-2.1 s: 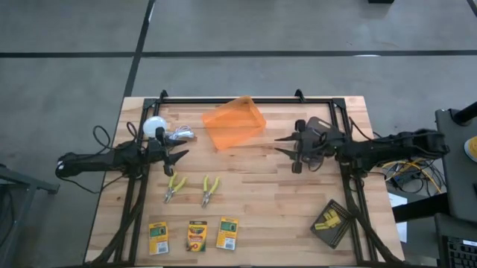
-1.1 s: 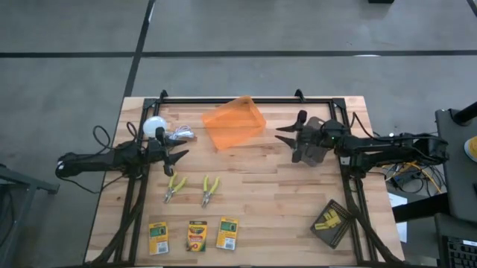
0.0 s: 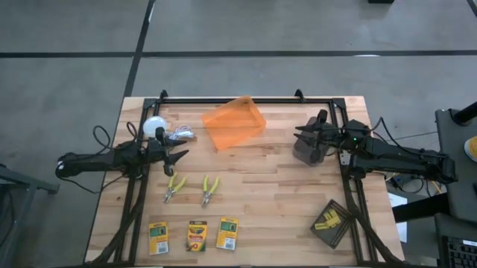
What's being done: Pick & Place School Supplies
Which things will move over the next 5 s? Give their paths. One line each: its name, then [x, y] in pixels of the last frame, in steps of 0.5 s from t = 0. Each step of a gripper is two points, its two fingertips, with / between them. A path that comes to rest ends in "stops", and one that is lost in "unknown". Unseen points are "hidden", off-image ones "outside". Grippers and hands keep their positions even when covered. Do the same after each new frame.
robot's left gripper: [187, 143]/[189, 151] [187, 143]/[189, 151] [187, 143]/[189, 151] [187, 143]/[189, 151] [189, 143]/[192, 150] [190, 143]/[196, 147] [191, 156]/[201, 158] [192, 163]/[203, 162] [192, 166]/[203, 165] [200, 171]/[210, 172] [201, 179]/[211, 181]

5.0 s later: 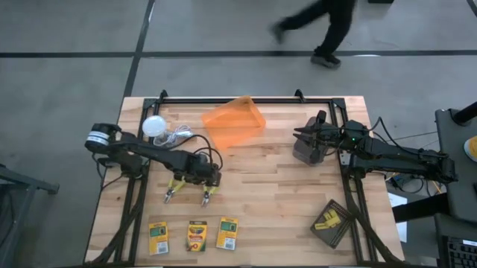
yellow-handled pliers: [209, 191] [209, 191] [209, 191] [208, 191] [209, 187] hidden hidden hidden hidden [220, 120] [218, 117]
robot's left gripper: [201, 179]/[211, 181] [201, 179]/[211, 181] [202, 179]/[208, 180] [204, 179]/[206, 179] [205, 177]/[207, 177] [210, 163]/[212, 164] [211, 151]/[213, 151] [216, 140]/[218, 141] [217, 132]/[219, 132] [215, 115]/[218, 116] [212, 105]/[214, 105]

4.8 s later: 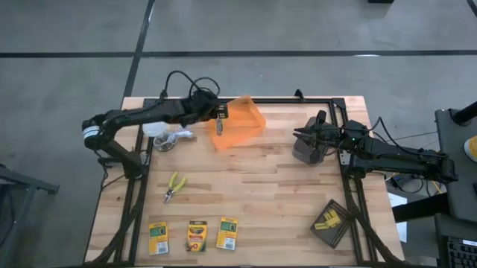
yellow-handled pliers: [218, 118] [218, 116] [222, 119] [222, 124] [222, 127] [222, 129] stops
robot's left gripper: [212, 108]/[214, 108] [212, 106]/[215, 106] [215, 110]/[218, 109] [215, 114]/[218, 114] [215, 118]/[217, 118] [215, 120]/[217, 121] [213, 121]/[220, 121] [217, 112]/[224, 113] [224, 117]/[232, 120] [228, 156]/[234, 162] [223, 182]/[226, 190]

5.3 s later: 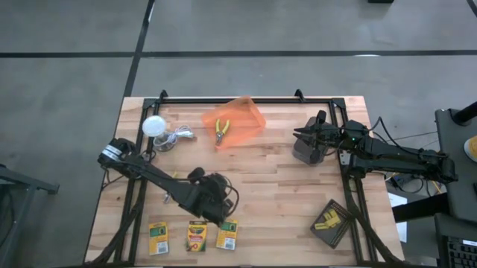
yellow-handled pliers: [174, 187] [174, 187] [174, 187] [174, 187] [174, 187] [174, 187] [176, 187] hidden hidden [215, 141] [222, 124]
robot's left gripper: [218, 179]/[224, 186] [196, 184]/[203, 188] [179, 180]/[186, 185] [176, 182]/[183, 186] [176, 181]/[183, 185] [179, 182]/[184, 185] [181, 183]/[184, 184] [190, 176]/[192, 178] [208, 158]/[210, 160] [224, 131]/[226, 132] [224, 106]/[226, 107]

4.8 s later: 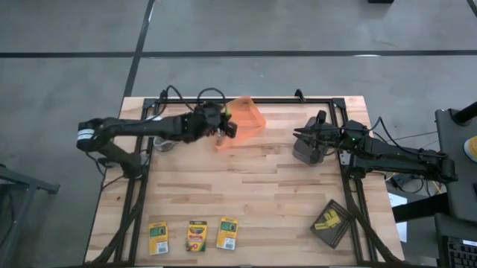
yellow-handled pliers: [222, 127] [223, 118] [230, 118] [232, 122] [233, 124] [235, 126] stops
robot's left gripper: [227, 112]/[229, 113] [223, 103]/[225, 103] [232, 107]/[234, 108] [237, 115]/[238, 116] [237, 116]/[239, 118] [235, 118]/[238, 120] [235, 118]/[241, 121] [246, 118]/[252, 125] [237, 147]/[245, 154] [228, 167]/[235, 173] [206, 169]/[215, 171]

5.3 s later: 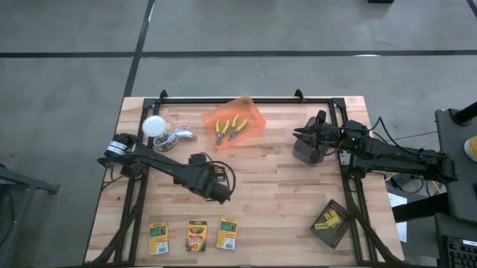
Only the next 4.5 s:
robot's left gripper: [198, 167]/[207, 167] [188, 176]/[197, 173] [191, 186]/[199, 188] [183, 190]/[191, 192] [172, 198]/[180, 203] [166, 202]/[174, 207] [164, 210]/[169, 216] [165, 223]/[169, 226] [160, 224]/[164, 228] [156, 221]/[160, 226]

